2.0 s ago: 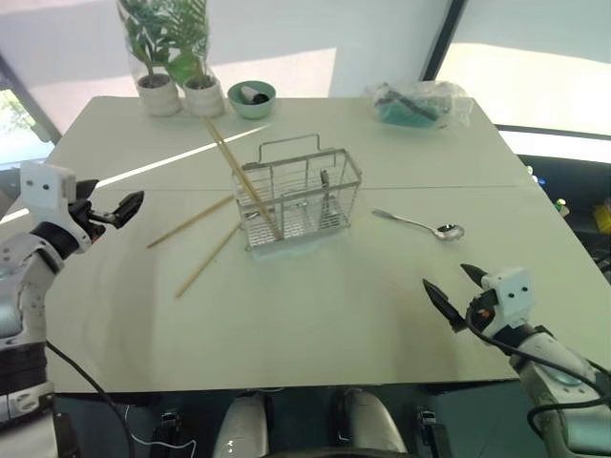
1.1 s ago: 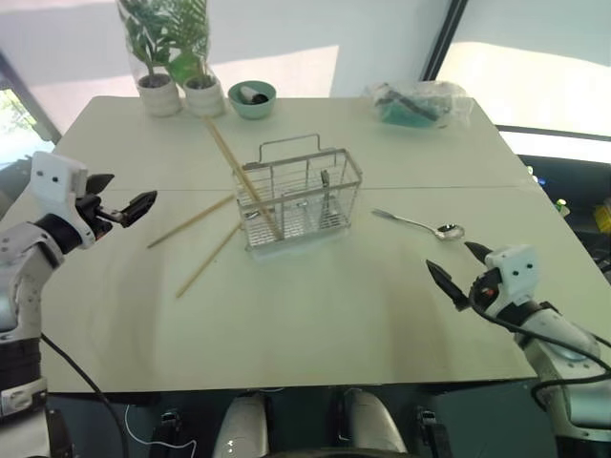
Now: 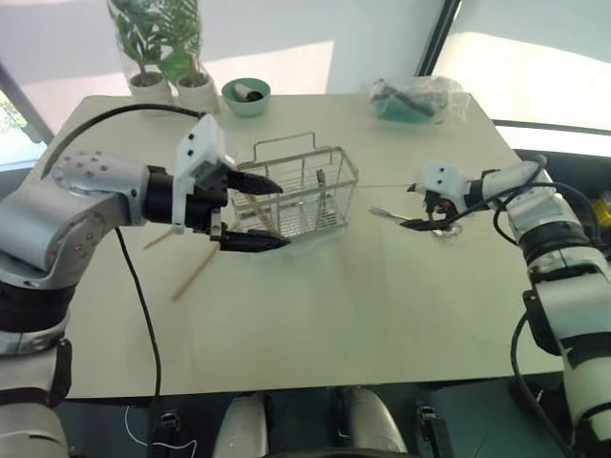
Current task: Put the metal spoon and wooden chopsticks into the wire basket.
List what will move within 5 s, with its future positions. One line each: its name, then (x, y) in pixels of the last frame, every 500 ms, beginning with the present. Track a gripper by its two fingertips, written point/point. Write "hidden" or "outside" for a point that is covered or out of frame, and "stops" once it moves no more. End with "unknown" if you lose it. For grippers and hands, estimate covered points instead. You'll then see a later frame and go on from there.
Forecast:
metal spoon: (420, 224) (420, 224) (420, 224) (420, 224) (417, 221) (420, 209) (418, 160) (341, 77) (311, 135) (316, 178) (317, 178)
left gripper: (284, 191)/(291, 241) (280, 195)/(287, 245) (280, 191)/(287, 241) (280, 184)/(288, 234) (280, 181)/(289, 231) (271, 169)/(284, 219) (247, 147)/(265, 195) (238, 144)/(259, 190) (227, 136)/(251, 183) (215, 135)/(240, 180) (167, 149)/(192, 185)
right gripper: (407, 190)/(399, 224) (414, 206)/(403, 234) (410, 208)/(401, 226) (409, 212)/(404, 221) (409, 214)/(406, 220) (411, 205)/(410, 209) (410, 155)/(409, 159) (336, 68)/(334, 72) (309, 122)/(302, 129) (330, 131)/(306, 152) (358, 164)/(346, 199)

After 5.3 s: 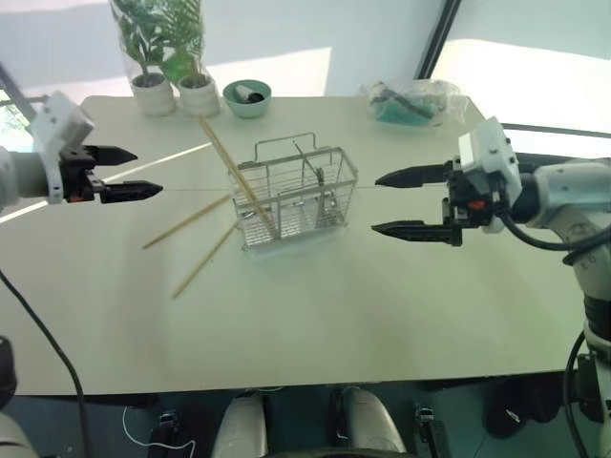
wooden chopstick: (189, 222) (189, 222) (189, 222) (191, 221) (175, 170) (203, 132) (243, 98) (267, 120) (275, 167) (277, 176) (277, 176)
left gripper: (138, 156)/(163, 188) (156, 178)/(175, 200) (174, 200)/(186, 213) (192, 220)/(195, 224) (175, 174)/(178, 177) (203, 145)/(207, 148) (242, 119)/(247, 123) (263, 137)/(271, 141) (249, 128)/(279, 136) (179, 162)/(212, 181) (181, 206)/(209, 229)
right gripper: (374, 183)/(370, 227) (385, 189)/(377, 231) (394, 195)/(383, 236) (401, 201)/(389, 242) (404, 204)/(392, 245) (402, 204)/(388, 244) (398, 204)/(383, 242) (395, 203)/(379, 239) (394, 200)/(378, 235) (391, 203)/(376, 239) (388, 208)/(373, 244)

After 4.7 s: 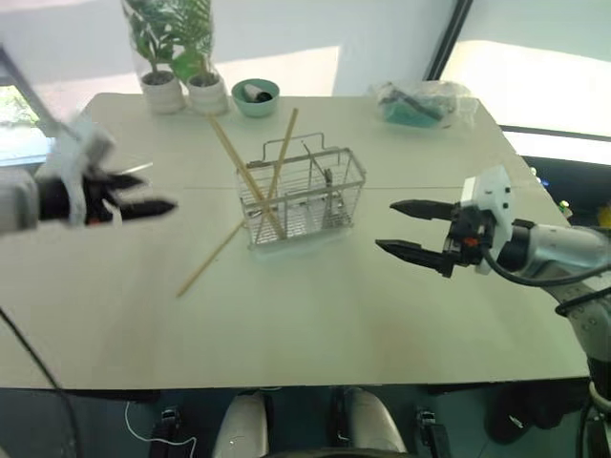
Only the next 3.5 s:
wooden chopstick: (208, 260) (208, 260) (214, 252) (155, 167) (86, 68) (237, 70) (269, 124) (278, 172)
left gripper: (145, 180)/(178, 205) (205, 223)/(230, 245) (221, 232)/(230, 239) (156, 147)/(161, 150) (73, 40)/(78, 44) (232, 39)/(239, 40) (260, 111)/(274, 114) (244, 106)/(284, 112)

